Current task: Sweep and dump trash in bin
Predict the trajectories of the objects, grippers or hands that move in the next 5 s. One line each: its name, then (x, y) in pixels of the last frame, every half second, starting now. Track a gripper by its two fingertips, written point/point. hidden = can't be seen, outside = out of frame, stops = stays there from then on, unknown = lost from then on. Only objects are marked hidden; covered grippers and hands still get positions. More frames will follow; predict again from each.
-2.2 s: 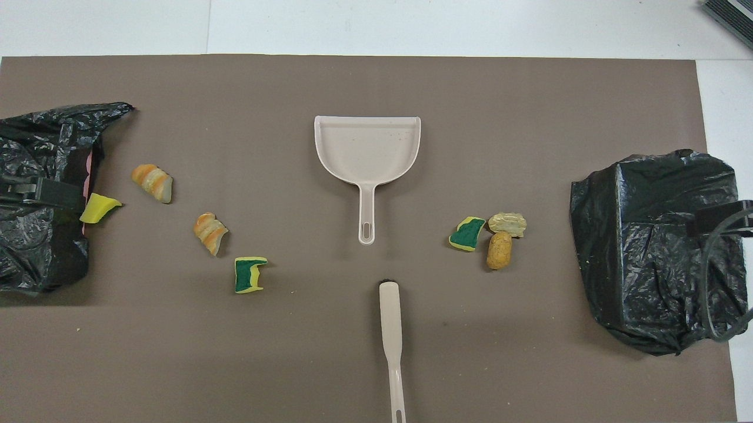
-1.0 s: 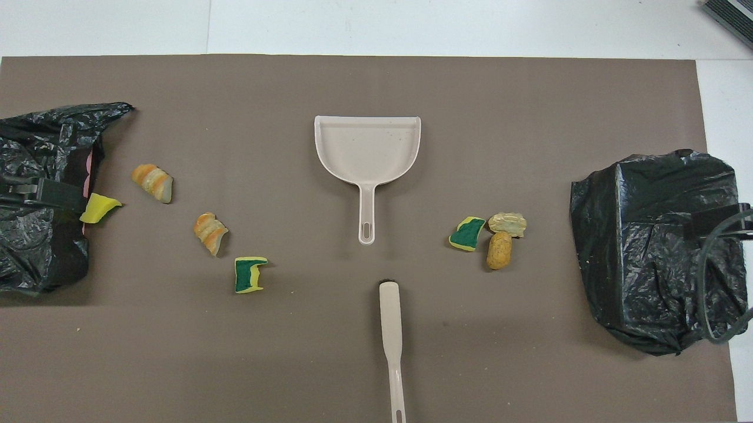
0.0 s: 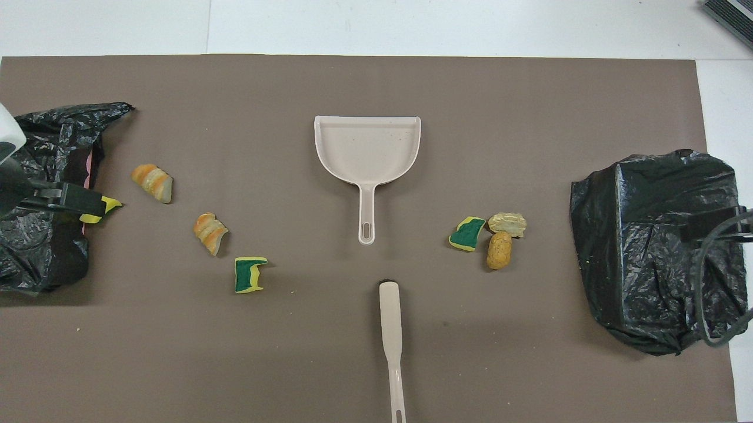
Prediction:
robot's left gripper: (101, 208)/(39, 204) (186, 217)/(127, 211) (222, 220)/(163, 225) (241, 227)/(182, 228) (303, 265)/(248, 257) (359, 310)/(308, 298) (406, 357)/(359, 348) (420, 380)/(373, 374) (415, 384)/(370, 378) (404, 383)/(382, 380) (390, 379)/(378, 378)
robot's right gripper: outside/(687, 234) outside/(688, 242) outside/(690, 244) outside/(690, 245) outside/(692, 247) outside/(686, 251) stops

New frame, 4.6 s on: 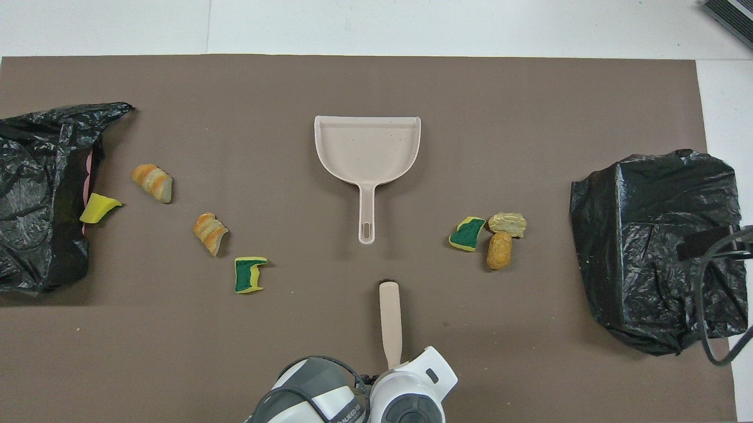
beige hand brush: (393, 350) (376, 345) (313, 288) (250, 239) (173, 218) (104, 228) (104, 237) (138, 228) (159, 215) (108, 202) (123, 216)
small yellow sponge piece: (99, 208) (99, 208) (99, 208) (99, 208) hidden hidden hidden hidden hidden (151, 183) (160, 197)
striped croissant piece: (153, 182) (153, 182) (153, 182) (153, 182) (153, 182) (153, 182) (153, 182) (171, 180) (185, 179) stops
robot's left gripper: (398, 382)/(386, 381) (381, 372)/(368, 371) (322, 314)/(309, 315) (248, 243)/(234, 244) (156, 239)/(141, 240) (103, 256)/(87, 258) (116, 267)/(102, 269) (172, 253)/(158, 255) (128, 233)/(113, 233) (107, 233)/(93, 231) (117, 251)/(105, 246)
robot's right gripper: outside/(684, 252) outside/(685, 252) (720, 234)/(653, 235) (612, 201)/(552, 203) (491, 205)/(441, 200) (409, 215)/(364, 209) (389, 215)/(345, 211) (387, 214)/(345, 215) (377, 216)/(357, 216) (381, 207)/(367, 210) (415, 193)/(402, 201)

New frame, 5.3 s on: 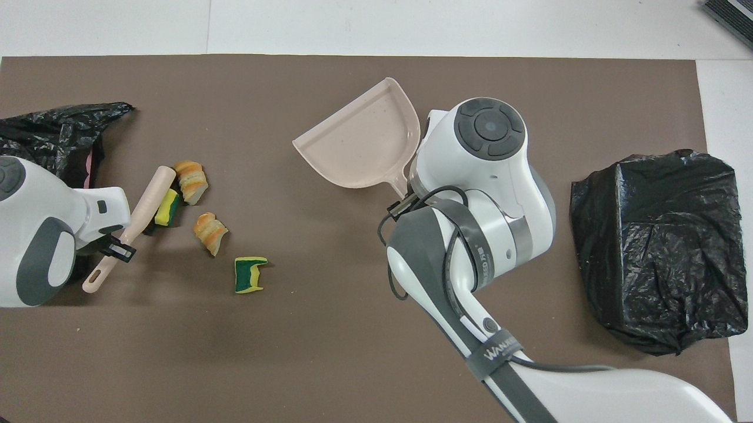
beige dustpan: (369, 147) (361, 253) (365, 269) (366, 272) (366, 273) (368, 274) (369, 277) stops
beige hand brush: (133, 226) (197, 250) (238, 270) (256, 277) (282, 288) (296, 301) (268, 326) (256, 359) (289, 362) (324, 354) (325, 336)
small yellow sponge piece: (167, 207) (226, 231) (268, 247) (286, 254) (314, 268) (345, 289) (359, 302) (361, 308) (361, 309) (369, 307) (379, 304)
striped croissant piece: (191, 181) (249, 202) (288, 219) (305, 225) (327, 232) (347, 238) (353, 244) (350, 250) (349, 251) (359, 250) (373, 247)
striped croissant piece: (211, 233) (245, 249) (279, 273) (291, 282) (299, 288) hidden (314, 291) (308, 295) (318, 289) (343, 280) (362, 277)
notched green and yellow sponge piece: (249, 275) (256, 282) (268, 308) (272, 314) (273, 317) hidden hidden (282, 323) (308, 315) (343, 311) (355, 308)
robot's left gripper: (141, 262)/(130, 256) (198, 281)/(187, 276) (230, 296)/(219, 291) (247, 303)/(236, 297) (294, 331)/(283, 324) (309, 346)/(297, 340) (263, 352)/(249, 350) (243, 398)/(229, 399) (308, 389)/(296, 391) (356, 384)/(344, 384) (324, 356)/(312, 357)
robot's right gripper: (427, 235)/(416, 247) (429, 291)/(421, 305) (434, 293)/(427, 307) (434, 291)/(429, 306) (435, 290)/(430, 305) (434, 290)/(429, 305) (434, 290)/(430, 304) (437, 285)/(435, 301) stops

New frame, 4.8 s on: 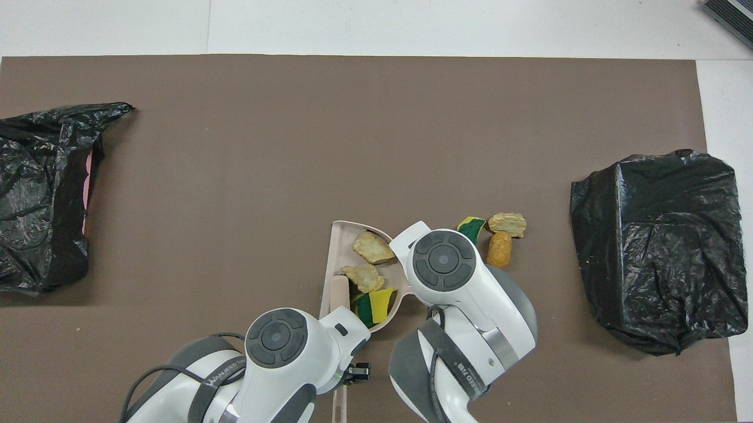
beige dustpan: (373, 280) (373, 278) (386, 265) (430, 235) (542, 222) (677, 235) (740, 253) (741, 262) (744, 264) (752, 266) (752, 271)
beige hand brush: (340, 347) (291, 313) (278, 306) (281, 309) (311, 330) (325, 343) stops
small yellow sponge piece: (381, 304) (374, 304) (385, 292) (428, 266) (536, 258) (672, 272) (743, 283) (732, 282) (710, 286) (698, 292) (695, 285)
striped croissant piece: (373, 247) (373, 247) (387, 233) (434, 202) (542, 187) (671, 197) (724, 217) (696, 234) (665, 249) stops
striped croissant piece: (364, 277) (360, 277) (371, 262) (414, 233) (522, 221) (653, 233) (710, 253) (679, 259) (640, 254) stops
notched green and yellow sponge piece: (364, 309) (337, 304) (346, 289) (385, 260) (492, 251) (629, 268) (700, 291) (684, 298) (649, 297) stops
robot's left gripper: (342, 372)/(329, 372) (287, 330)/(275, 332) (277, 325)/(264, 327) (312, 348)/(299, 350) (334, 371)/(321, 372) (334, 334)/(293, 342) (282, 245)/(236, 256) (216, 192)/(166, 199) (128, 181)/(74, 185) (88, 190)/(27, 191) (84, 197)/(21, 195)
robot's right gripper: (437, 282)/(436, 297) (440, 279)/(439, 294) (460, 267)/(457, 283) (562, 238)/(558, 255) (730, 248)/(727, 266) outside outside outside outside outside outside

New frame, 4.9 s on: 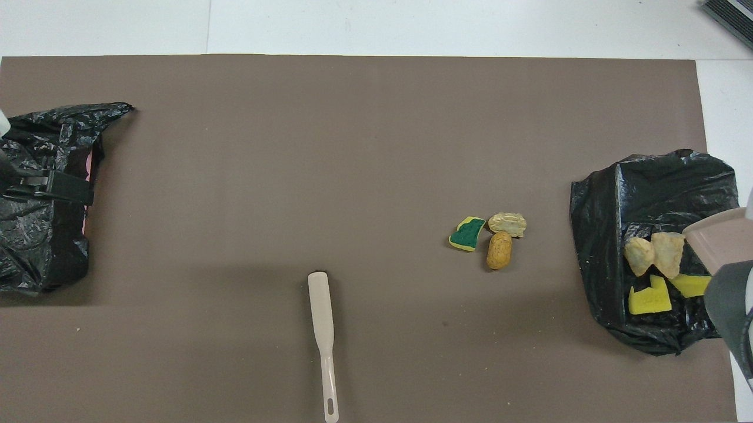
beige dustpan: (752, 270) (752, 277) (607, 202) (500, 169) (393, 136) (343, 148) (332, 155) stops
robot's left gripper: (84, 197)/(22, 195) (85, 197)/(22, 195) (84, 197)/(21, 195) (84, 197)/(21, 195) (84, 197)/(21, 195) (84, 197)/(21, 195) (84, 197)/(21, 195) (84, 197)/(21, 195) (84, 197)/(21, 195) (106, 197)/(43, 191) (204, 186)/(148, 178)
robot's right gripper: outside outside (688, 265)/(670, 278) (489, 232)/(471, 236) (367, 203)/(351, 204) (341, 208)/(326, 209) (347, 208)/(313, 210) (372, 227)/(322, 234) (352, 315)/(300, 325) (348, 369)/(302, 379) (352, 385)/(307, 398)

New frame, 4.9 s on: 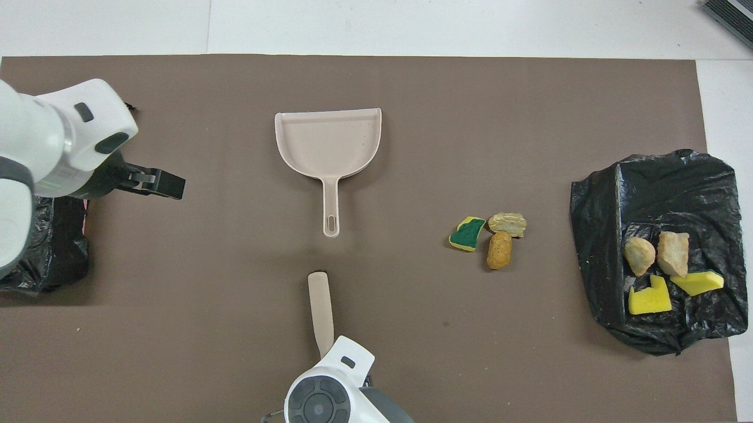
beige dustpan: (329, 157) (329, 157) (329, 157) (329, 157) (329, 157) (324, 150) (318, 150) (334, 203) (361, 238) (373, 271) (370, 274)
beige hand brush: (325, 343) (325, 343) (326, 344) (362, 342) (406, 337) (494, 306) (534, 266) (529, 251) (500, 259) (459, 272) (424, 269)
green and yellow sponge wedge: (467, 234) (467, 234) (467, 234) (467, 234) (467, 234) (467, 234) (467, 234) (463, 235) (443, 246) (413, 269) (393, 279)
pale ridged bread piece: (507, 223) (507, 223) (507, 223) (507, 223) (507, 223) (507, 223) (506, 223) (498, 226) (469, 236) (424, 246) (387, 240)
golden brown bread roll: (500, 250) (500, 250) (500, 250) (500, 250) (500, 250) (500, 250) (500, 250) (497, 253) (479, 264) (449, 283) hidden
robot's left gripper: (173, 191)/(114, 182) (272, 185)/(221, 181) (332, 187)/(287, 184) (353, 201)/(310, 199) (337, 207)/(323, 206) (312, 194)/(297, 191) (273, 207)/(261, 197) (274, 232)/(269, 218) (300, 273)/(298, 258) (304, 289)/(303, 273) (307, 287)/(306, 272)
robot's right gripper: (354, 386)/(309, 398) (347, 383)/(308, 394) (335, 384)/(322, 388) (351, 387)/(338, 390) (437, 384)/(422, 387) (526, 341)/(510, 341) (572, 289)/(558, 291) (542, 288)/(529, 290) (496, 304)/(484, 306) (438, 317)/(426, 318) (443, 308)/(430, 308)

